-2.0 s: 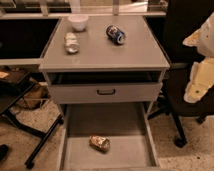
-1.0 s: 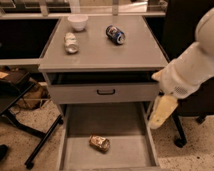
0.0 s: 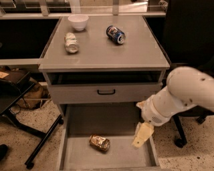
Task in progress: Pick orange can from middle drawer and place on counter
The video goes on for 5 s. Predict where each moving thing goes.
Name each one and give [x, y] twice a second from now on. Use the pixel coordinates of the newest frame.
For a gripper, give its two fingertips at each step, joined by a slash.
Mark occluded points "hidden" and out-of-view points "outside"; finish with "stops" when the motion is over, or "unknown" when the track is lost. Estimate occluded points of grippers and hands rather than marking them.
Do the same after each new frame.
robot gripper with yellow fingers: [135, 146]/[137, 105] [122, 152]/[128, 115] [117, 153]/[125, 119] [110, 156]/[118, 123] [98, 157]/[106, 127] [95, 156]/[103, 126] [92, 154]/[102, 126] [91, 154]/[102, 127] [91, 154]/[103, 129] [91, 151]/[100, 134] [92, 148]/[99, 135]

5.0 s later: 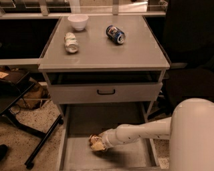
orange can: [99, 143] [99, 134] [98, 125] [97, 124] [91, 111] [85, 95] [78, 81] [79, 72] [85, 47] [93, 30] [101, 32]
robot gripper with yellow fingers: [92, 148]/[99, 135] [92, 139]/[99, 126] [92, 130]/[98, 117] [90, 129]/[96, 116] [84, 118]/[90, 103] [76, 102]/[83, 85] [68, 90]/[77, 68] [69, 81]/[77, 60] [76, 56]/[84, 37] [83, 38]/[92, 20] [92, 39]/[100, 23]

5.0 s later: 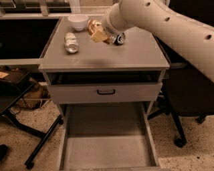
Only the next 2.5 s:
orange can: [101, 32] [102, 44] [101, 51] [100, 54] stops
robot gripper with yellow fingers: [92, 39]/[100, 23] [94, 50]/[102, 36] [92, 56]/[100, 43] [92, 59]/[100, 46] stops

